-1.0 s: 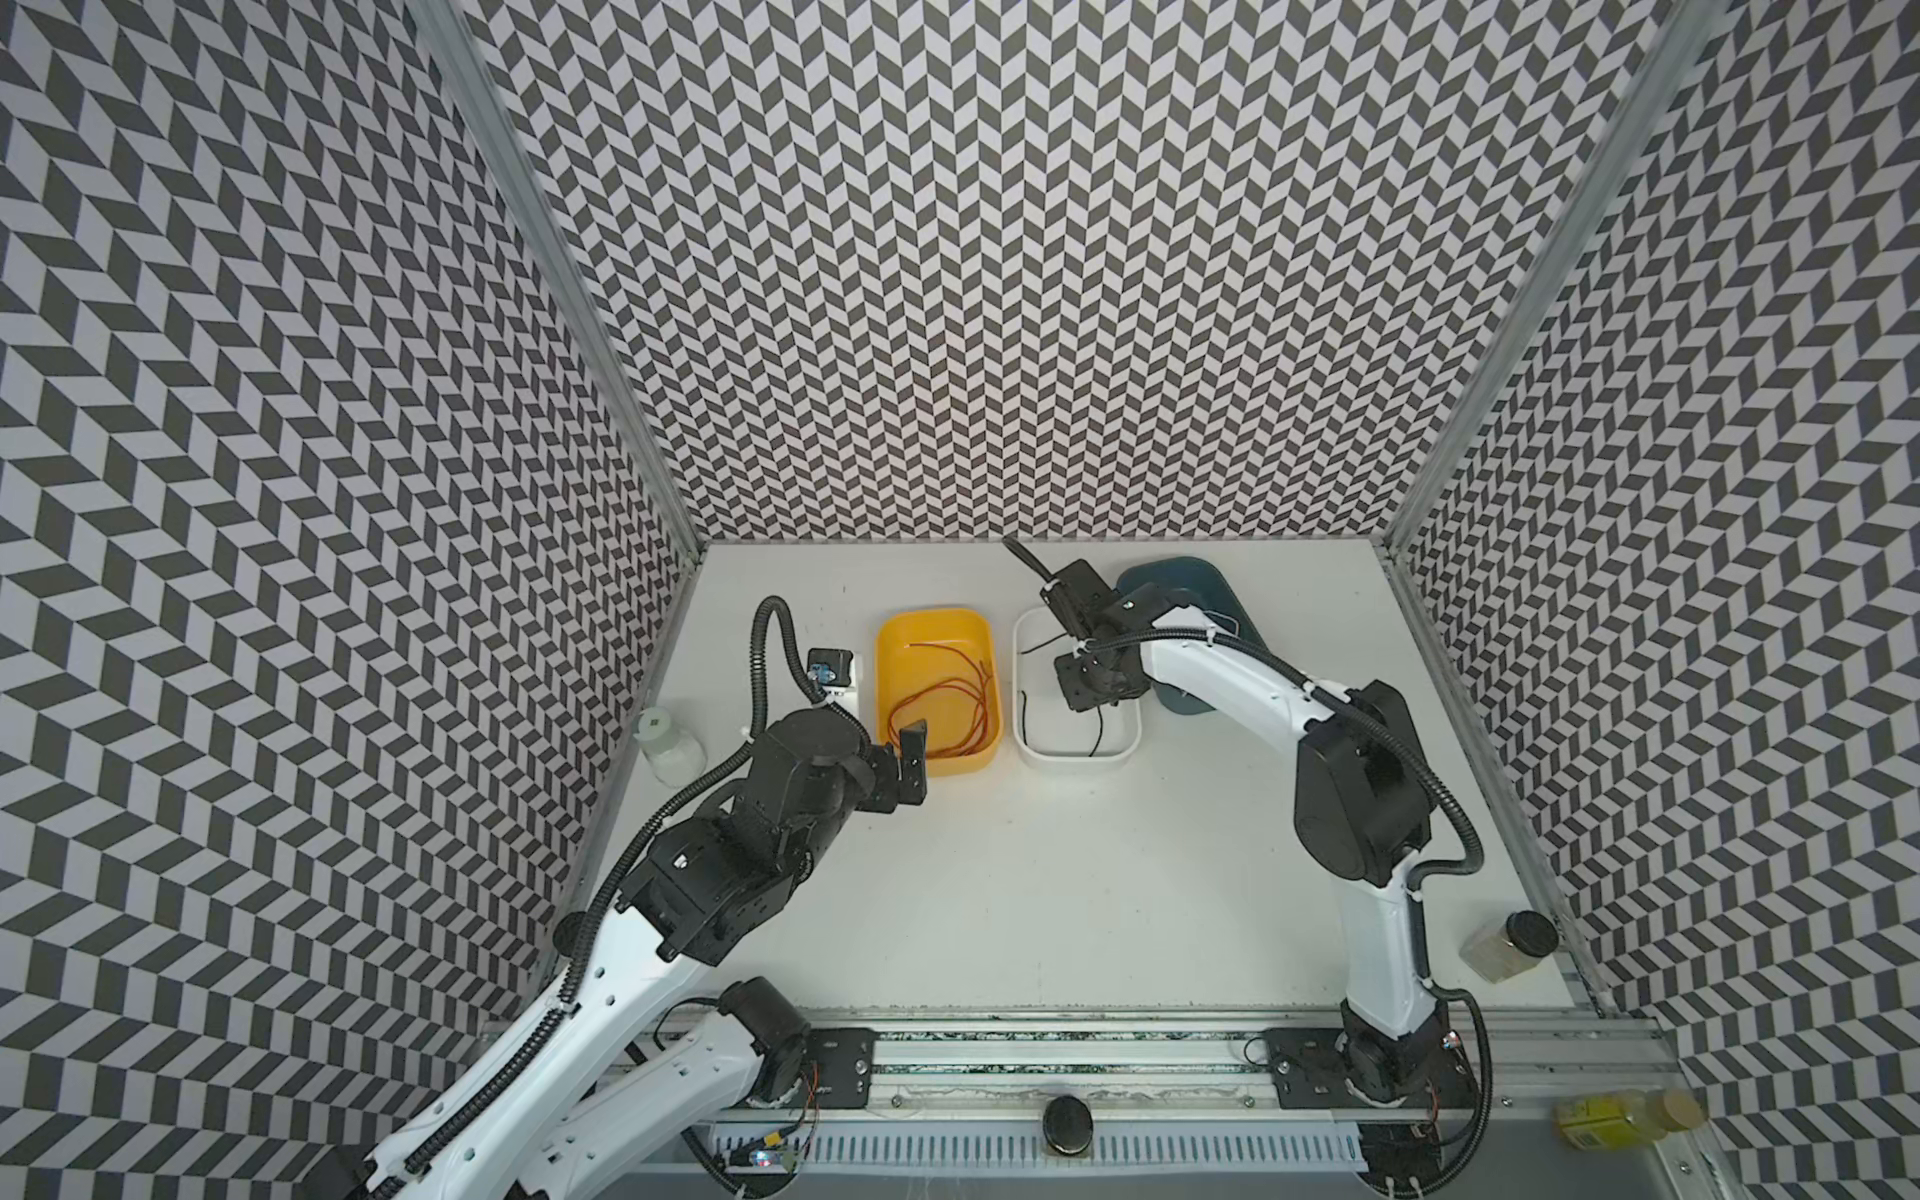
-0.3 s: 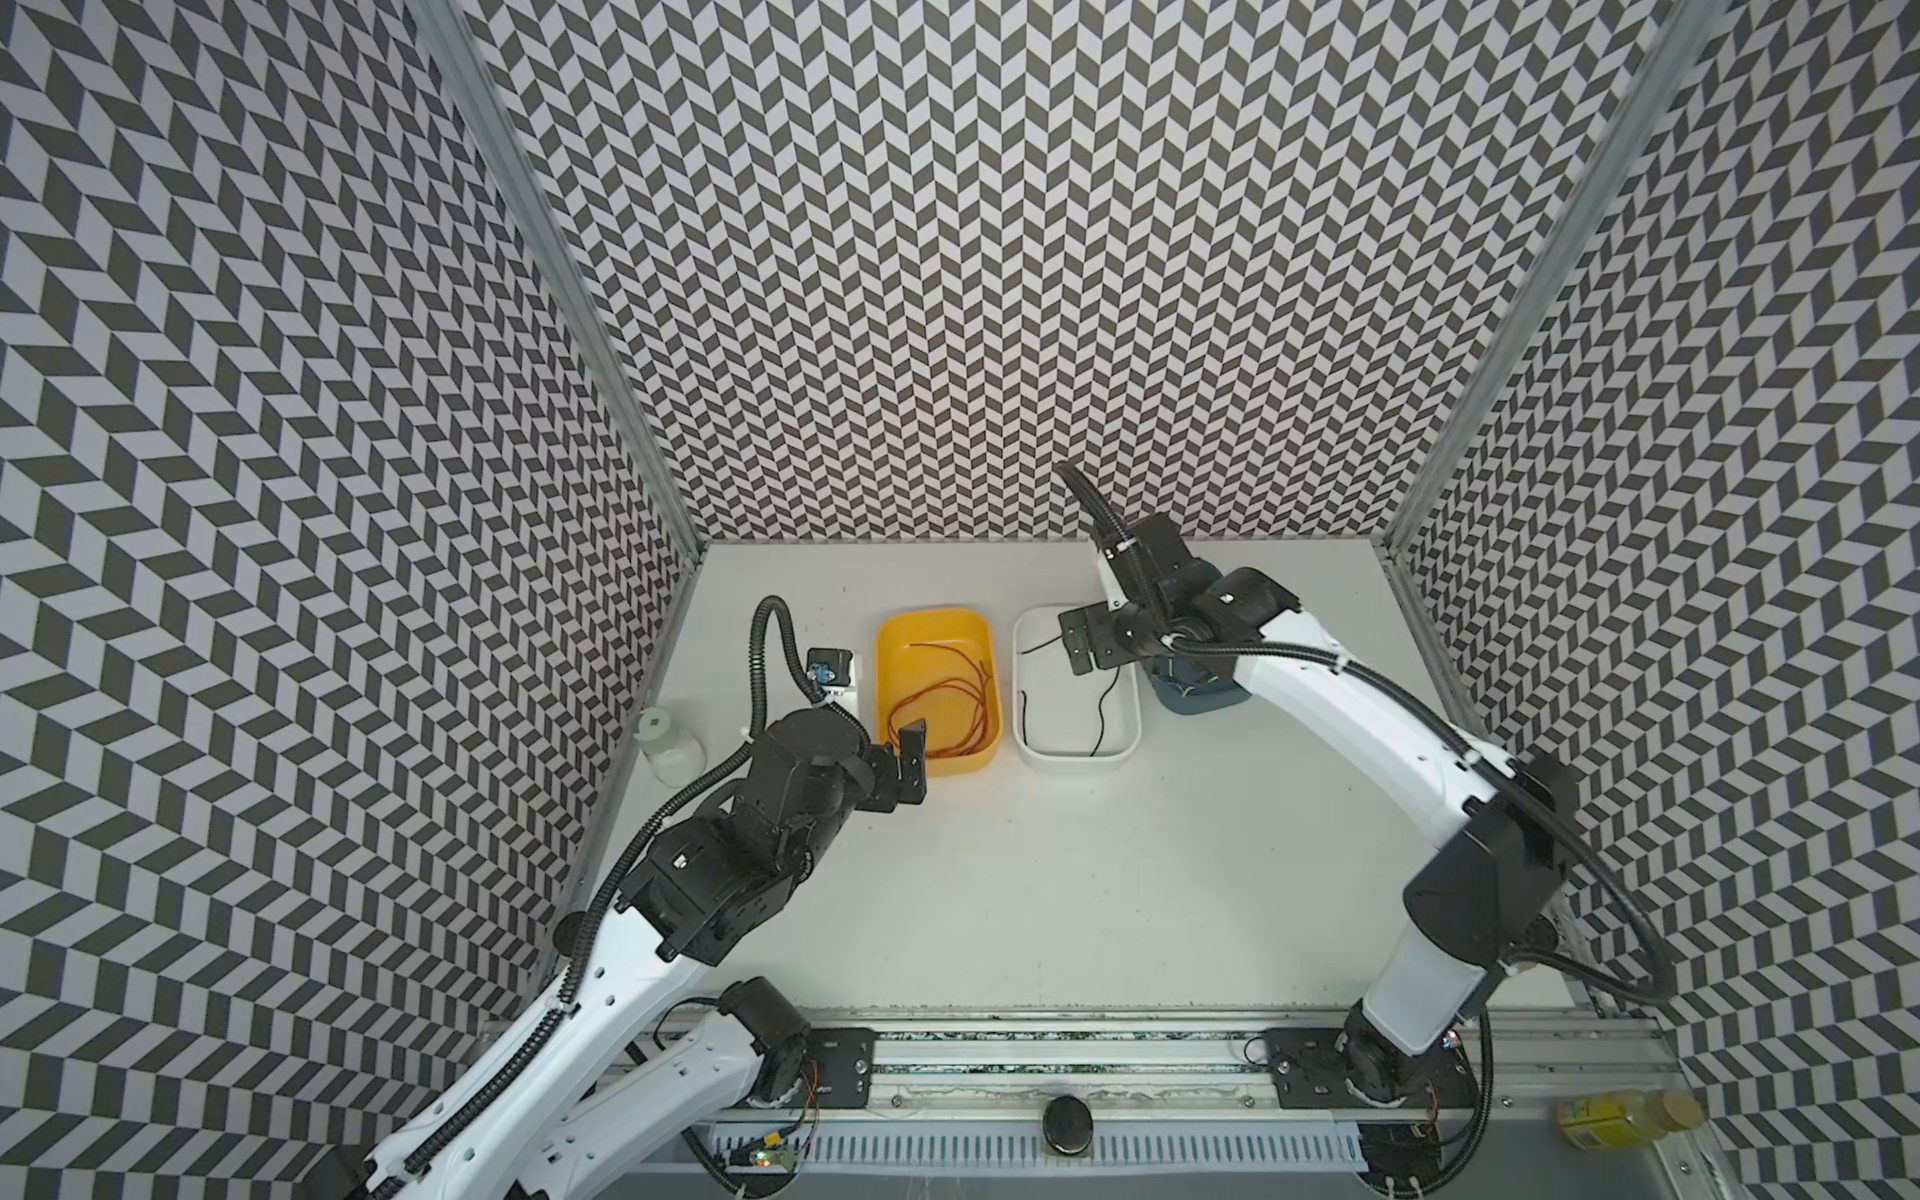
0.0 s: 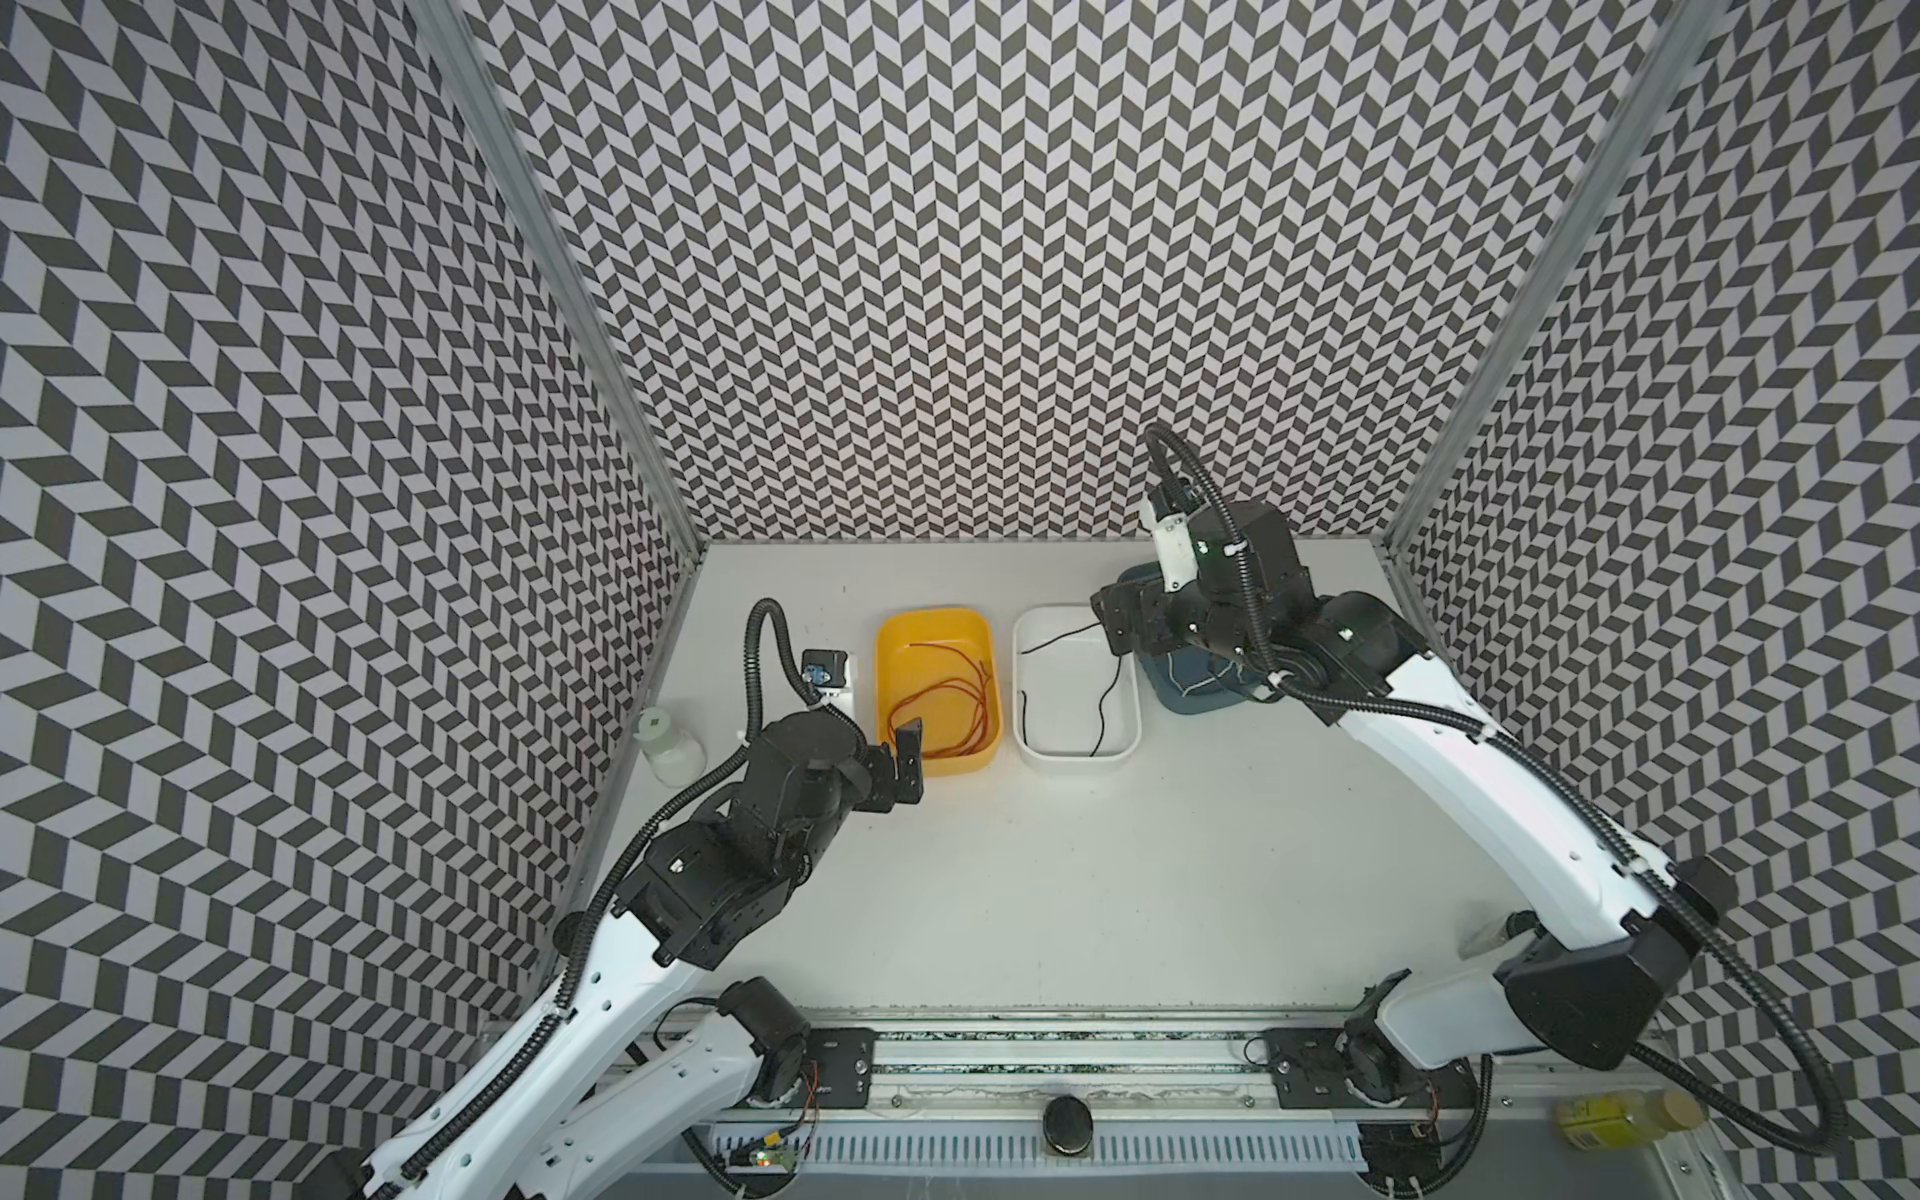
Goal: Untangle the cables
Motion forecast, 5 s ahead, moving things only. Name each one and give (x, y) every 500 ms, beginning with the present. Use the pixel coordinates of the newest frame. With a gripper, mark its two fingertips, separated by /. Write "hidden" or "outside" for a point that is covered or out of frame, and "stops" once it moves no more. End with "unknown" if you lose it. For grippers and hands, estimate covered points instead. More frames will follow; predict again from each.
robot's left gripper: (828, 718)/(918, 724) (823, 719)/(913, 724) (814, 722)/(905, 722) (805, 723)/(896, 720) (794, 735)/(885, 727) (794, 732)/(884, 722) (792, 733)/(882, 723) (790, 736)/(880, 726) (787, 737)/(876, 729) (748, 735)/(832, 717) (717, 734)/(793, 706)
robot's right gripper: (1096, 593)/(1174, 572) (1165, 615)/(1247, 596) (1229, 658)/(1318, 650) (1285, 701)/(1377, 711) (1315, 692)/(1407, 714) (1305, 696)/(1389, 714) (1270, 700)/(1348, 708) (1263, 715)/(1339, 721) (1258, 704)/(1333, 709) stops

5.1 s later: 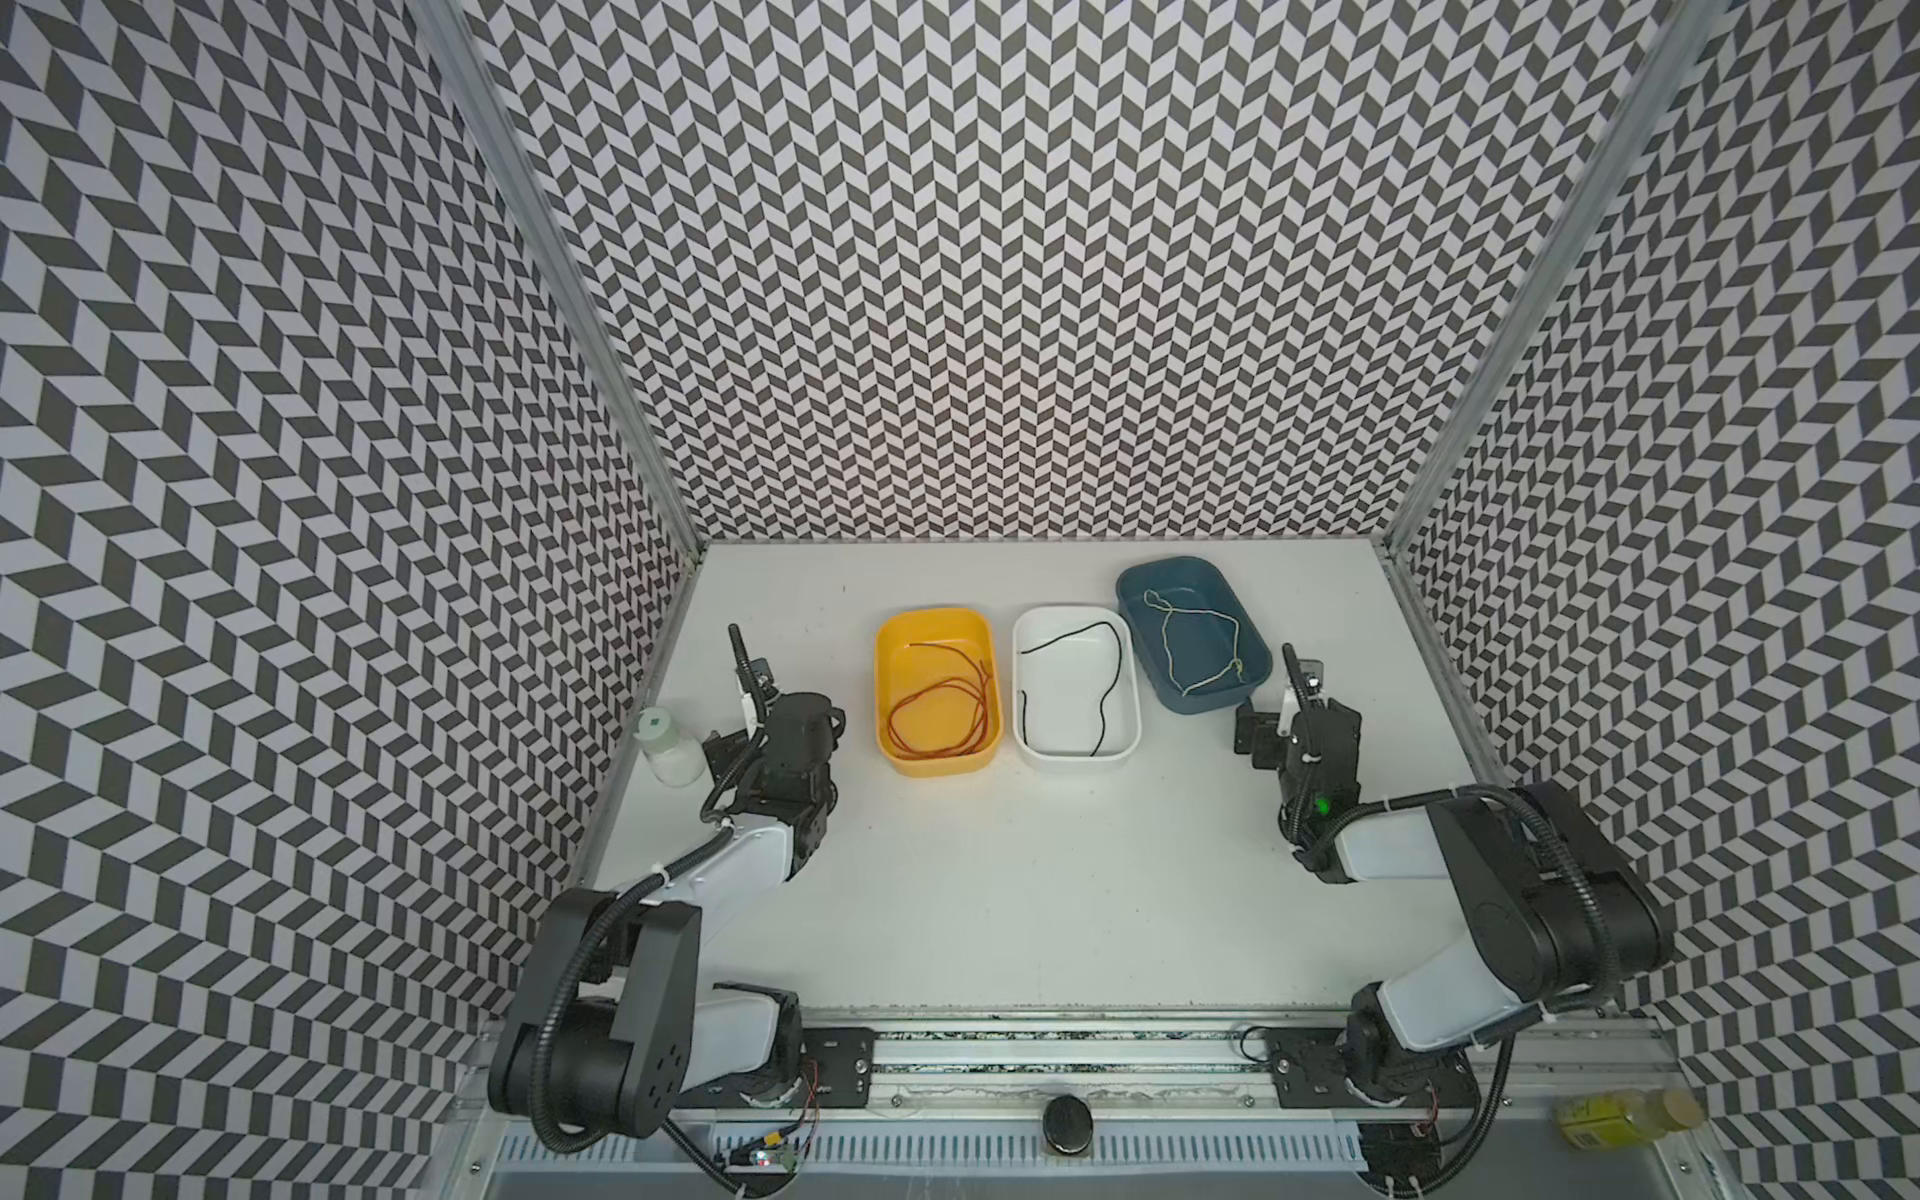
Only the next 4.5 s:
robot's left gripper: (718, 734)/(793, 706) (738, 713)/(811, 693) stops

